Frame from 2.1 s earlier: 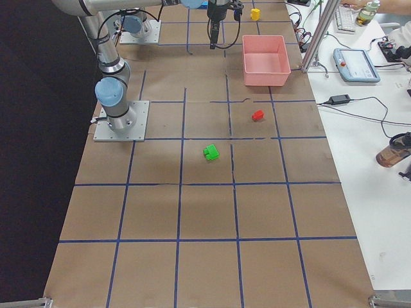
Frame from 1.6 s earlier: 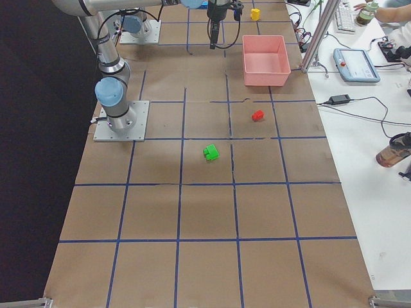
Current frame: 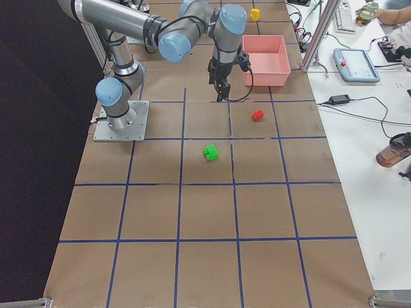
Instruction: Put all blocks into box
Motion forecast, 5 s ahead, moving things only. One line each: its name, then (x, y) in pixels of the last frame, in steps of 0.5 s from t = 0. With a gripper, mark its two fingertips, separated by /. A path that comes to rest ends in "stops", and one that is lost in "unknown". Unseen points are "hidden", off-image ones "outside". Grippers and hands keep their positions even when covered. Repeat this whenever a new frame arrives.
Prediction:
green block: (211, 153) (211, 153) (210, 153) (210, 153) (210, 153) (210, 153) (212, 153) (222, 138) (235, 119) (249, 87) (263, 55)
yellow block: (255, 14) (255, 14) (255, 14) (255, 14) (256, 14) (257, 13) (260, 14) (261, 28) (261, 45) (257, 49) (254, 52)
robot's left gripper: outside outside outside/(252, 1) (259, 4)/(254, 11) (258, 11)/(253, 15) (258, 13)/(256, 15) (261, 12)/(260, 15) (267, 23)/(268, 25) (261, 35)/(265, 39) (254, 22)/(258, 30) (237, 3)/(240, 11)
robot's right gripper: (210, 94)/(218, 111) (208, 126)/(217, 142) (210, 138)/(218, 153) (209, 143)/(216, 158) (206, 145)/(213, 160) (206, 148)/(211, 159) (207, 148)/(212, 159) (219, 139)/(225, 150) (235, 107)/(238, 118) (249, 75)/(251, 87) (261, 48)/(262, 58)

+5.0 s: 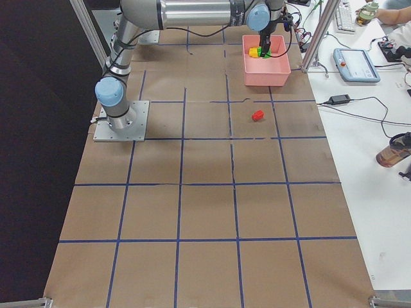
green block: (264, 53) (262, 57) (259, 60) (258, 64) stops
red block: (258, 116) (258, 116) (258, 116) (258, 116) (258, 116) (258, 116) (258, 116) (258, 116) (258, 115) (261, 104) (265, 93)
blue block: hidden hidden hidden (201, 5) (201, 5) (201, 5) (202, 4) (203, 3) (209, 2) hidden hidden
robot's left gripper: (236, 1)/(239, 10) outside outside outside (206, 2)/(202, 7) (204, 6)/(202, 10) (204, 6)/(202, 10) (208, 4)/(206, 7) outside/(222, 3) (243, 6)/(243, 10) (260, 27)/(259, 33)
robot's right gripper: (261, 48)/(262, 57) (262, 49)/(262, 59) (259, 49)/(260, 62) (266, 48)/(266, 61) (269, 63)/(274, 76) (266, 81)/(275, 94) (258, 101)/(266, 114) (254, 108)/(262, 120) (254, 113)/(259, 120) (257, 115)/(260, 119) (268, 104)/(271, 109)

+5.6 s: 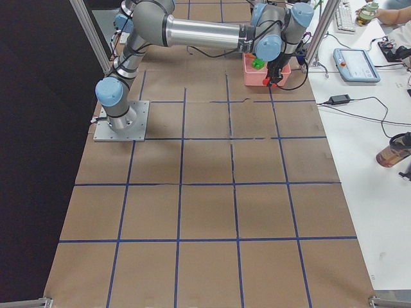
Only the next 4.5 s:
red block: (268, 81) (264, 66) (261, 55) (262, 57) (263, 61) (263, 67) stops
robot's left gripper: (262, 33)/(261, 41) (258, 21)/(255, 30) outside/(239, 8) outside outside outside outside outside stops
robot's right gripper: (267, 81)/(269, 87) (262, 64)/(263, 69) (261, 53)/(261, 57) (263, 56)/(263, 60) (263, 54)/(263, 64) (261, 55)/(263, 67) (263, 61)/(269, 72) (260, 62)/(266, 73) (236, 51)/(239, 63) (225, 41)/(226, 53)

